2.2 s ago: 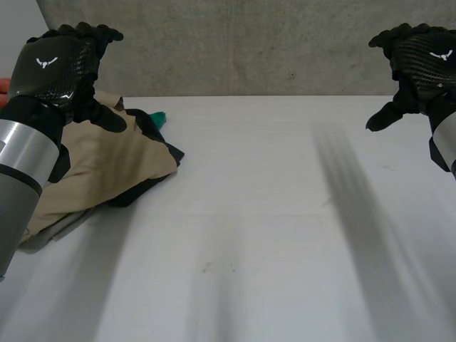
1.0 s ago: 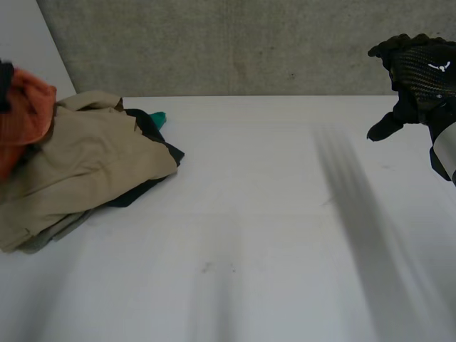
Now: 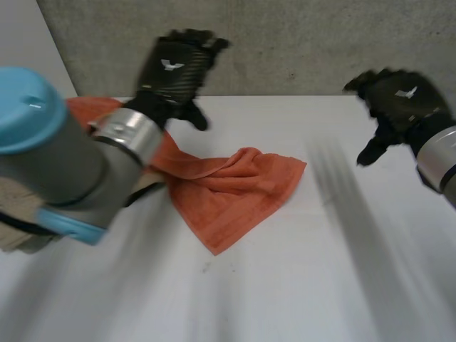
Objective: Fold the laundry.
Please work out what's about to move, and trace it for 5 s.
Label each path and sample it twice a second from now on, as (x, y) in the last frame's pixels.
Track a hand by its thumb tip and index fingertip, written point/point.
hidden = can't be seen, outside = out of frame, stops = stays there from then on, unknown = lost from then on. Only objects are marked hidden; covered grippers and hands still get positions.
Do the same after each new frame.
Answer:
orange towel: (196, 175) (187, 170) (197, 171) (235, 181) (237, 177) (258, 178) (284, 191) (281, 195) (278, 199) stops
khaki trousers: (75, 165) (76, 167) (91, 169) (125, 175) (127, 173) (104, 155) (63, 132) (51, 134) (39, 135) (48, 148) (48, 148)
black garment: (132, 160) (132, 160) (132, 160) hidden hidden hidden (127, 159) (123, 155) (120, 151) (128, 160) (128, 160)
left robot hand: (204, 128)/(227, 43) (151, 120)/(168, 69) (140, 124)/(157, 81) (190, 145)/(219, 73) (125, 189)/(140, 136) (133, 199)/(142, 171) outside outside (32, 89)/(27, 57) (102, 120)/(107, 78) (188, 165)/(200, 123)
right robot hand: (361, 162)/(346, 88) (342, 191)/(322, 123) (331, 205)/(308, 141) (331, 195)/(309, 130) (290, 148)/(276, 100) (315, 134)/(304, 103) (349, 159)/(335, 129) (346, 170)/(330, 138) (342, 180)/(326, 148) (344, 179)/(328, 146) (343, 177)/(322, 143)

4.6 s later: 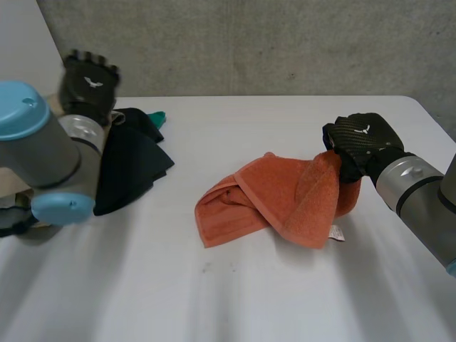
orange towel: (279, 199) (279, 202) (279, 203) (276, 205) (255, 201) (224, 193) (210, 187) (267, 146) (286, 204) (286, 193) (285, 185)
left robot hand: (110, 118)/(118, 73) (208, 177)/(221, 136) (223, 217)/(240, 163) (245, 230)/(255, 166) (228, 200)/(236, 149) (160, 149)/(174, 117) (138, 130)/(152, 100) (118, 114)/(128, 80) (158, 162)/(168, 139) (180, 183)/(194, 146) (198, 195)/(214, 152)
right robot hand: (345, 178)/(328, 146) (342, 177)/(320, 143) (338, 176)/(315, 141) (325, 180)/(302, 145) (322, 190)/(297, 149) (330, 203)/(302, 151) (282, 210)/(257, 160) (385, 118)/(359, 80) (362, 187)/(343, 157) (352, 187)/(336, 155) (345, 187)/(330, 153)

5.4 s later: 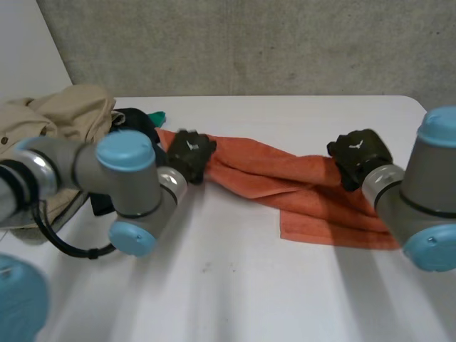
orange towel: (286, 185) (279, 202) (292, 34) (271, 181) (274, 181) (270, 180) (267, 177) (269, 187) (284, 191) (278, 78) (277, 170)
left robot hand: (199, 180)/(213, 149) (164, 175)/(174, 146) (126, 34)/(131, 7) (135, 137)/(143, 110) (121, 139)/(128, 110) (114, 139)/(121, 111) (114, 142)/(121, 114) (114, 162)/(123, 134) (114, 186)/(128, 158) (110, 43)/(118, 30) (138, 183)/(148, 150)
right robot hand: (347, 187)/(332, 154) (392, 192)/(361, 158) (403, 59)/(388, 21) (353, 224)/(332, 167) (396, 239)/(361, 192) (399, 233)/(375, 193) (397, 210)/(383, 178) (407, 212)/(394, 187) (455, 232)/(443, 211) outside (420, 197)/(403, 165)

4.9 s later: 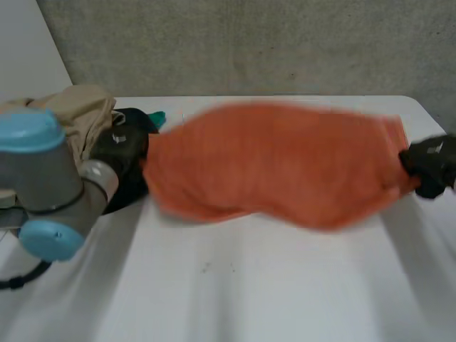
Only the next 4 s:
orange towel: (278, 164) (274, 195) (274, 196) (276, 195) (282, 208) (281, 102) (282, 120) (296, 216) (296, 143)
left robot hand: (137, 175)/(146, 148) (141, 217)/(155, 162) (146, 246)/(158, 205) (138, 218)/(149, 187) (133, 217)/(148, 189) (116, 111)/(126, 84) (142, 150)/(153, 121) (169, 253)/(189, 220) (149, 132)/(164, 101)
right robot hand: (421, 192)/(404, 160) (417, 213)/(401, 183) (410, 217)/(395, 188) (417, 219)/(399, 188) (438, 231)/(410, 198) outside (435, 226)/(413, 196) outside outside

